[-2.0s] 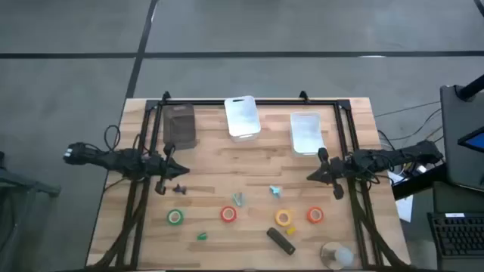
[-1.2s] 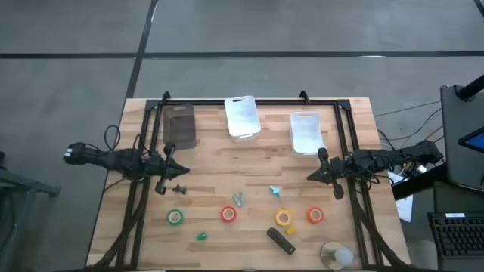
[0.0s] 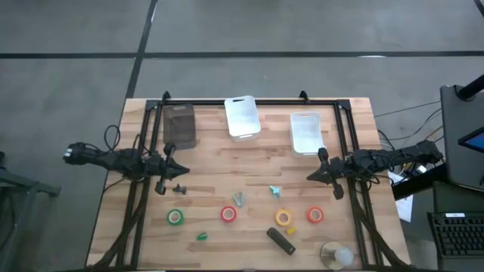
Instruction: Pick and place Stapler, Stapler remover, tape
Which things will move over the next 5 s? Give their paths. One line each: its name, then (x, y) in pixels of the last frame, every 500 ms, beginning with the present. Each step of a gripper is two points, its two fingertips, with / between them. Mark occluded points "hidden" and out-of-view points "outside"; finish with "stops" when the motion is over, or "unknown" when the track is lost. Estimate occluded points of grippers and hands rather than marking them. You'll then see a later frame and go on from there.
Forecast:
orange tape roll: (315, 215) (315, 215) (315, 215) (315, 215) (315, 215) (315, 215) (315, 215) (315, 215) hidden hidden (297, 153)
robot's right gripper: (307, 179)/(307, 179) (314, 175)/(314, 175) (304, 176)/(304, 176) (290, 169)/(290, 169) (291, 179)/(292, 175) (310, 201)/(312, 194) (316, 212)/(318, 205) (316, 211)/(318, 205) (316, 209)/(316, 208) (311, 203)/(311, 201) (299, 169)/(300, 167)

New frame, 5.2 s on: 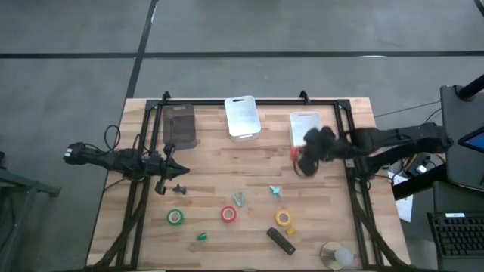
orange tape roll: (297, 153) (300, 135) (302, 133) (304, 130) stops
robot's right gripper: (299, 150)/(301, 148) (307, 122)/(308, 120) (305, 126)/(307, 125) (307, 126)/(309, 125) (308, 126)/(310, 125) (307, 127)/(311, 125) (305, 126)/(311, 123) (293, 140)/(297, 136) (276, 175)/(279, 169) (282, 202)/(283, 196) (282, 215)/(283, 209)

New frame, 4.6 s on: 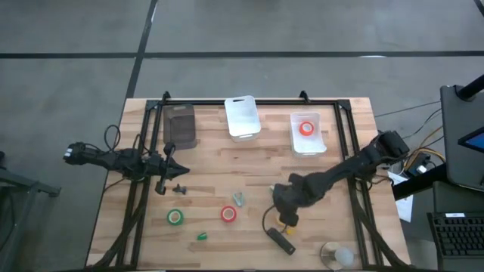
yellow tape roll: (283, 218) (283, 218) (284, 217) (284, 217) hidden hidden (298, 141) hidden hidden hidden (306, 146)
robot's right gripper: (284, 206)/(285, 201) (282, 215)/(284, 208) (285, 215)/(287, 207) (286, 212)/(287, 209) (288, 207)/(288, 205) (295, 160)/(296, 158) (315, 130)/(316, 129) (313, 135)/(315, 134) (311, 143)/(313, 142) stops

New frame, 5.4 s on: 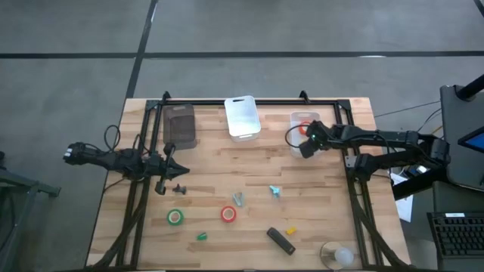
robot's right gripper: (309, 144)/(314, 141) (297, 142)/(302, 138) (283, 171)/(286, 166) (283, 185)/(285, 182) (280, 192)/(283, 189) (277, 193)/(278, 190) (274, 198)/(274, 194) (272, 195)/(272, 189) (273, 194)/(273, 189) (274, 190)/(275, 189) (271, 189)/(271, 189)

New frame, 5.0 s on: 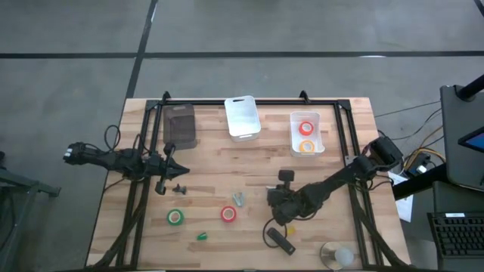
light blue staple remover: (273, 189) (268, 187) (264, 183) (260, 174) (255, 165) (249, 153) (247, 139) (247, 125) hidden hidden hidden
robot's right gripper: (271, 189)/(271, 189) (265, 187)/(265, 187) (264, 183)/(264, 183) (261, 173)/(261, 173) (255, 165)/(255, 165) (251, 152)/(251, 152) (247, 135)/(247, 135) (247, 121)/(247, 121) (248, 119)/(248, 119) (248, 120)/(248, 120) (246, 123)/(247, 122)

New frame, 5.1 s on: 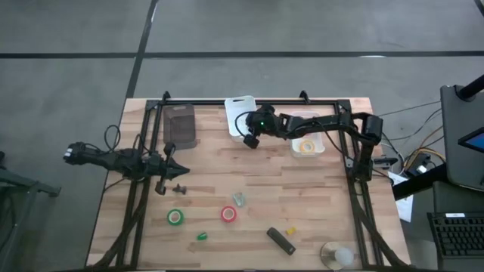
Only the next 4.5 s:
pale green staple remover: (238, 199) (238, 199) (238, 199) (238, 199) (238, 199) (238, 199) (238, 184) (237, 149) (245, 120) (248, 122)
robot's right gripper: (246, 124)/(247, 121) (245, 163)/(244, 158) (250, 179)/(248, 175) (247, 192)/(244, 188) (243, 198)/(240, 195) (243, 195)/(241, 194) (242, 189)/(242, 189) (241, 148)/(241, 148) (249, 123)/(249, 123) (250, 125)/(250, 125)

